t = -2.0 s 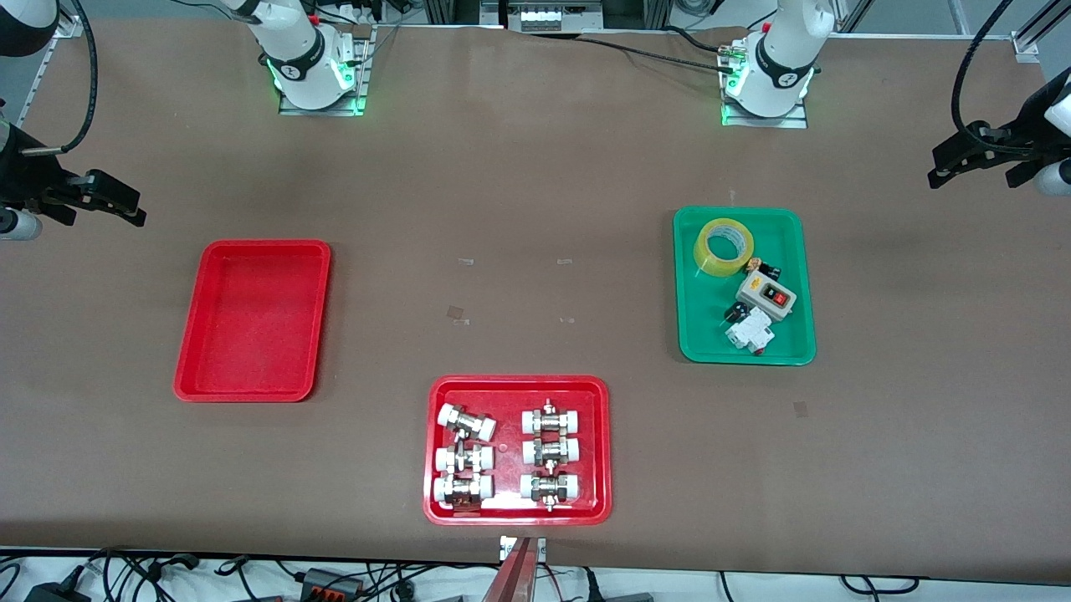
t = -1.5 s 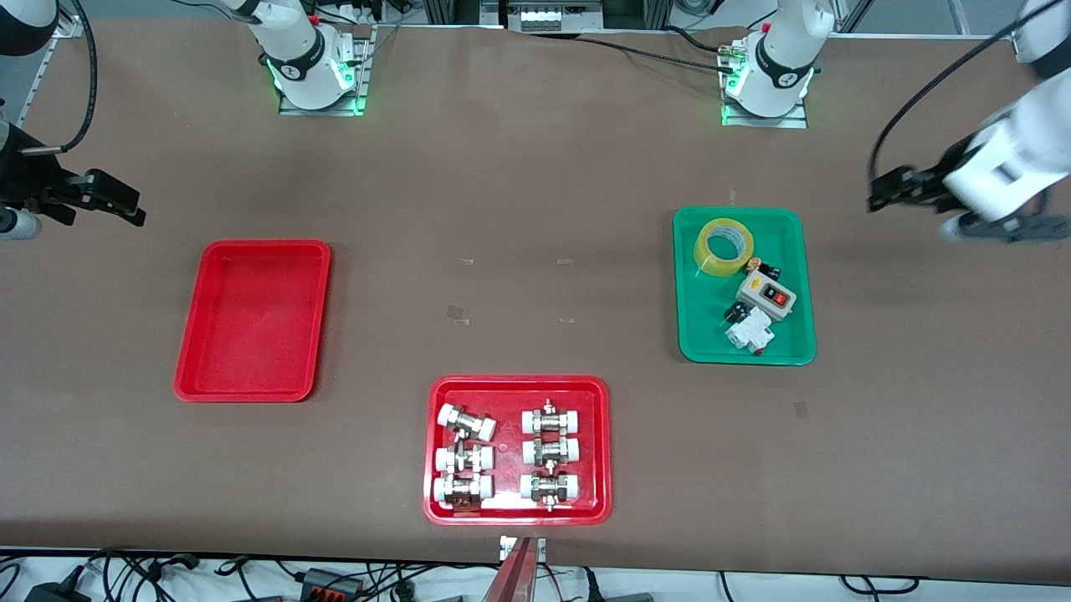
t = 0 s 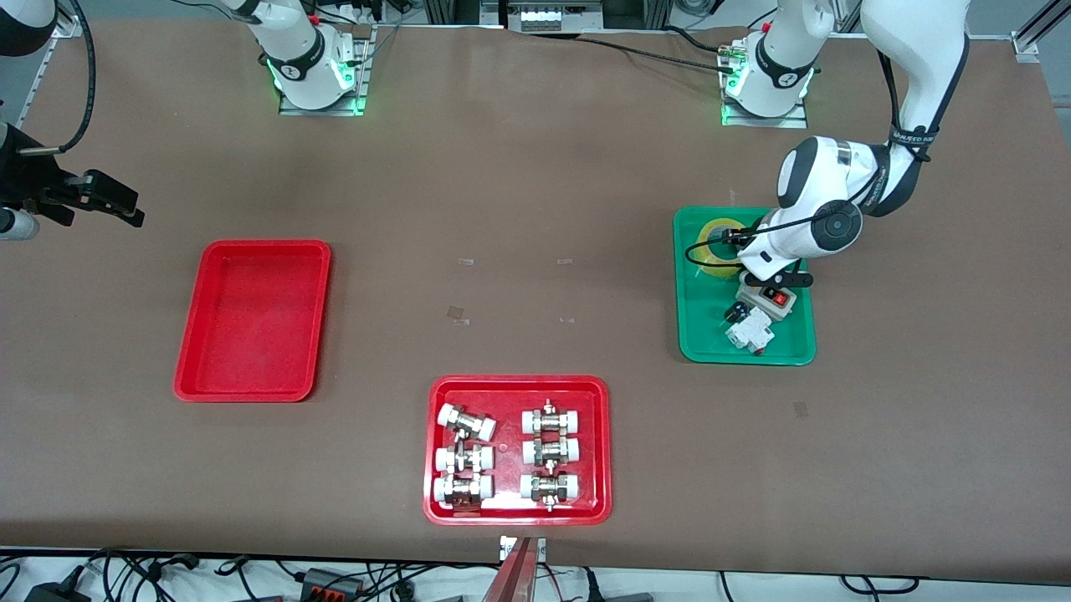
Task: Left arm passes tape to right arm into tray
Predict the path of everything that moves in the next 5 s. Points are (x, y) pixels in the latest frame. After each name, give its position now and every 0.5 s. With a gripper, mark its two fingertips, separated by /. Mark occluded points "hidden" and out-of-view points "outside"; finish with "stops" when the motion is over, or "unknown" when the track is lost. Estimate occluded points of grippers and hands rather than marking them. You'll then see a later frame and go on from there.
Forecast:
yellow tape roll: (723, 246) (724, 245) (687, 236) (611, 218) (516, 210) (497, 216) stops
robot's left gripper: (729, 240)/(761, 240) (740, 240)/(750, 240) (734, 240)/(745, 240) (631, 210)/(642, 209) (527, 200)/(538, 198) (523, 207)/(534, 204) stops
robot's right gripper: (73, 220)/(137, 221) (72, 220)/(137, 221) (72, 220)/(136, 221) (78, 221)/(143, 222) (137, 242)/(194, 240) (218, 255)/(264, 244) (339, 244)/(372, 221) (415, 237)/(445, 208) (447, 239)/(476, 212) (457, 237)/(485, 211) (465, 233)/(488, 212)

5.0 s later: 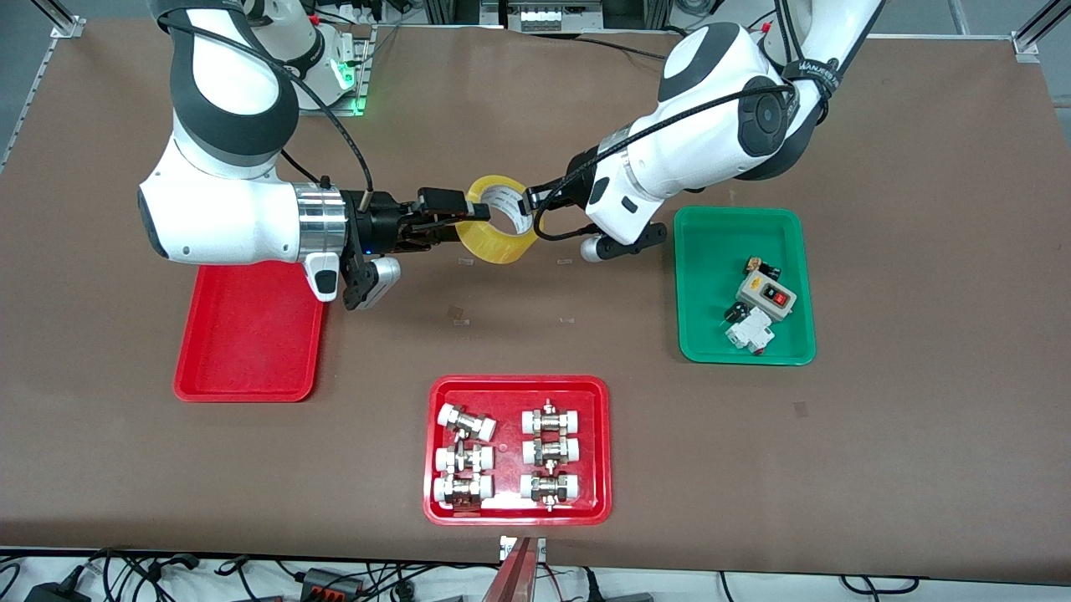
yellow tape roll: (495, 219) (497, 222) (498, 225) (480, 252) (369, 303) (296, 309) (268, 310) (256, 311) (254, 312) (249, 317) (244, 322)
robot's left gripper: (521, 209)/(531, 206) (521, 209)/(532, 207) (531, 216)/(570, 208) (680, 244)/(726, 228) (794, 247)/(849, 236) (891, 237)/(957, 230) (926, 215)/(998, 212) (929, 212)/(1001, 208) (931, 192)/(1006, 189) (922, 197)/(994, 196) (925, 201)/(998, 200)
robot's right gripper: (464, 234)/(488, 212) (471, 230)/(488, 215) (471, 233)/(488, 218) (455, 257)/(471, 245) (341, 307)/(354, 305) (271, 310)/(277, 308) (242, 308)/(246, 306) (236, 310)/(238, 308) (239, 312)/(241, 310) (221, 325)/(228, 318) (214, 336)/(228, 327)

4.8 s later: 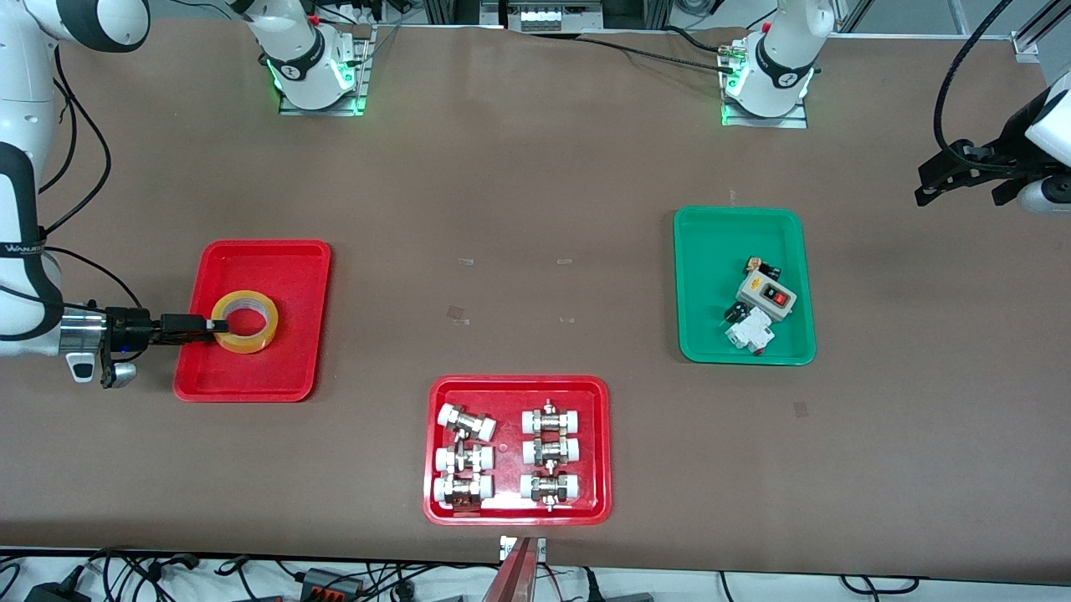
robot's right gripper: (215, 335)/(228, 326) (208, 334)/(225, 324) (184, 349)/(212, 331) (170, 353)/(213, 338) (153, 311)/(207, 310) (58, 295)/(125, 299) (36, 285)/(105, 290) (58, 256)/(124, 259) (69, 240)/(135, 243) stops

